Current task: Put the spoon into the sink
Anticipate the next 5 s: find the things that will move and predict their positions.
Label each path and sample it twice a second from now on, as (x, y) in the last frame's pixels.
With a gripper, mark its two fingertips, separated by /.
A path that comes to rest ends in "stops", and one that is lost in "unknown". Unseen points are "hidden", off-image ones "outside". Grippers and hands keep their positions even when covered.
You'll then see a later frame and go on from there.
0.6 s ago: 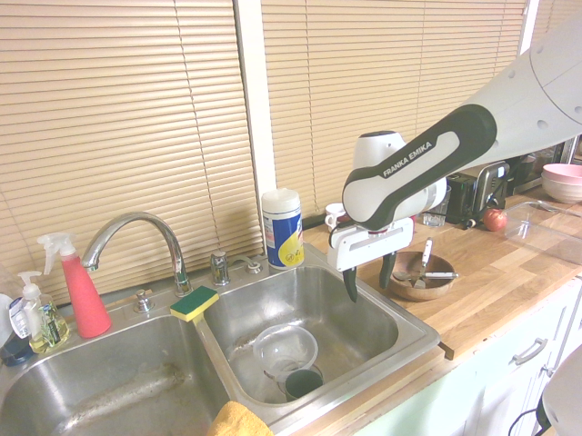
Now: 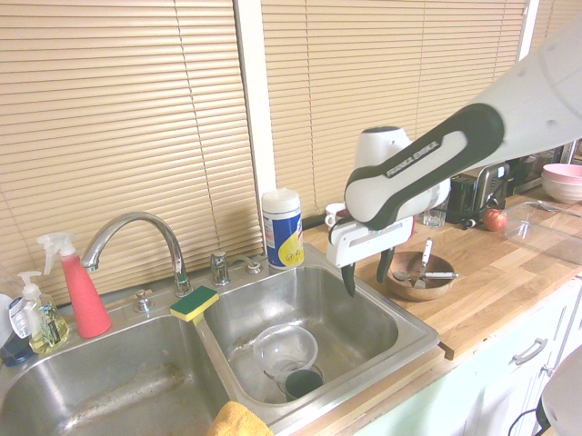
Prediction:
white-handled spoon: (426, 275) (426, 275) (426, 275) (426, 275) (426, 275) (425, 274) (425, 269) (425, 264) (412, 269) (379, 289) (346, 309)
robot gripper: (352, 296)/(380, 282) (380, 291)/(402, 277) (407, 286)/(424, 272) (430, 282)/(441, 269) (433, 281)/(442, 271) (435, 278)/(441, 272) (433, 274)/(439, 268) (431, 270)/(436, 265) (418, 275)/(423, 271) (388, 296)/(392, 291) (358, 317)/(362, 312)

